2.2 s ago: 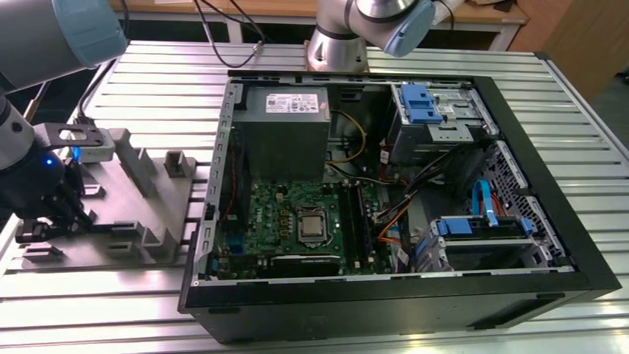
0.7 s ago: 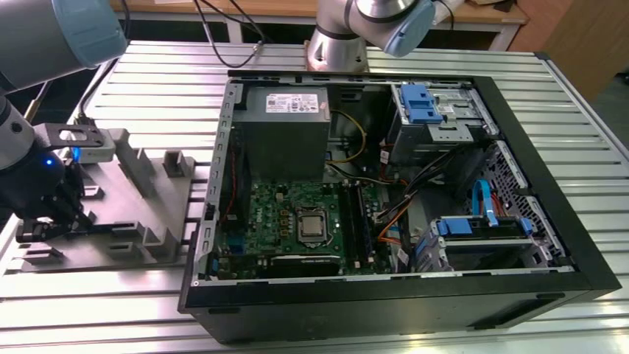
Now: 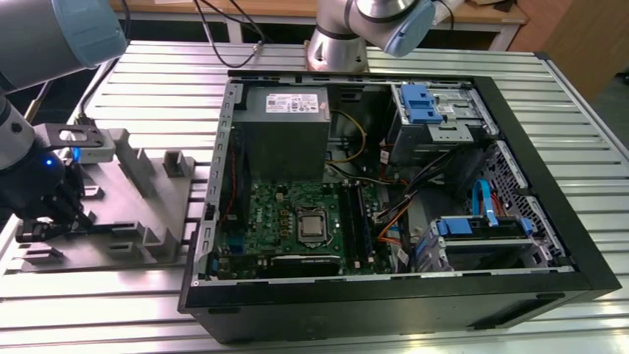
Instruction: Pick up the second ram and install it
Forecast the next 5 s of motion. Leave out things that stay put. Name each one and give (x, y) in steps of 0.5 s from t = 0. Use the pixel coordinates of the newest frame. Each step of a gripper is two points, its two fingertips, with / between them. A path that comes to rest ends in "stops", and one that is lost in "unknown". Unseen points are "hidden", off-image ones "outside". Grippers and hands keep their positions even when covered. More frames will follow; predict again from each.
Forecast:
dark RAM stick: (86, 230) (86, 230) (86, 230) (86, 230) (82, 226) (78, 221) (74, 215) (69, 208) (68, 207) (64, 204) (57, 197)
gripper: (85, 227)/(85, 228) (85, 227)/(85, 228) (85, 227)/(85, 228) (85, 227)/(84, 228) (81, 223)/(81, 224) (77, 219)/(76, 220) (70, 213)/(70, 214) (62, 206)/(62, 207) (60, 204)/(60, 204) (58, 201)/(57, 202) (49, 193)/(49, 194)

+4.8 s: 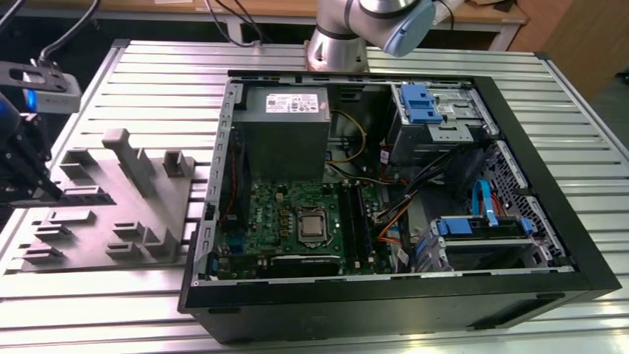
dark RAM stick: (61, 201) (51, 191) (42, 181) (33, 171) (23, 162) (14, 152) (8, 143) (2, 134) (0, 124) (0, 112) (0, 106)
gripper: (53, 197)/(53, 198) (43, 187)/(42, 188) (32, 177)/(31, 178) (20, 166)/(20, 167) (11, 156)/(10, 157) (2, 147)/(1, 148) outside outside outside outside outside

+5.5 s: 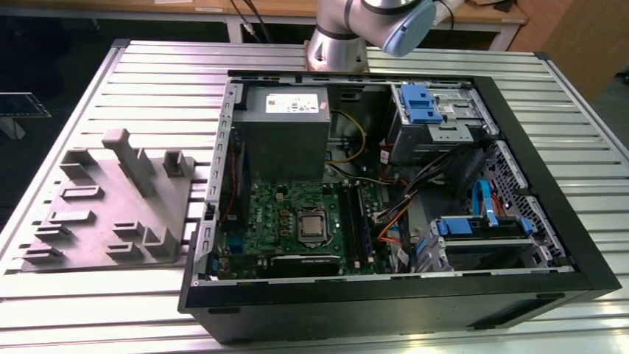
dark RAM stick: (0, 105) (0, 106) (5, 106) (17, 107) (29, 107) (48, 108) (69, 110) (90, 112) (108, 114) (126, 115) (143, 117)
gripper: outside outside outside (1, 100)/(0, 101) (21, 101)/(21, 102) (42, 103)/(42, 104) (65, 105)/(65, 106) (87, 106)/(86, 107) (106, 108)/(106, 109) (123, 109)/(123, 110) (141, 111)/(141, 112)

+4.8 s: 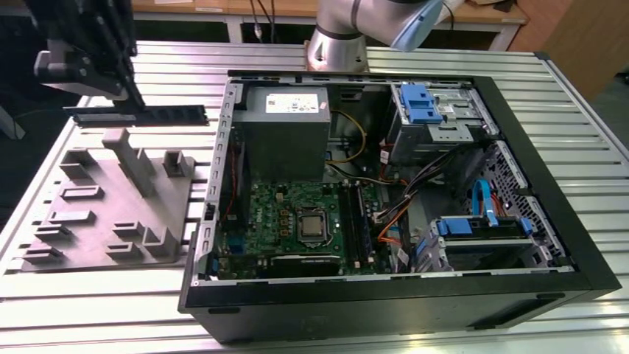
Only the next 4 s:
dark RAM stick: (137, 116) (154, 118) (172, 120) (190, 121) (207, 122) (223, 122) (240, 122) (260, 123) (280, 124)
gripper: (134, 111)/(134, 111) (152, 113)/(151, 114) (169, 115)/(169, 116) (188, 116)/(188, 117) (205, 117)/(205, 118) (220, 116)/(220, 117) (238, 117)/(238, 118) (259, 119)/(259, 120) (280, 121)/(280, 122)

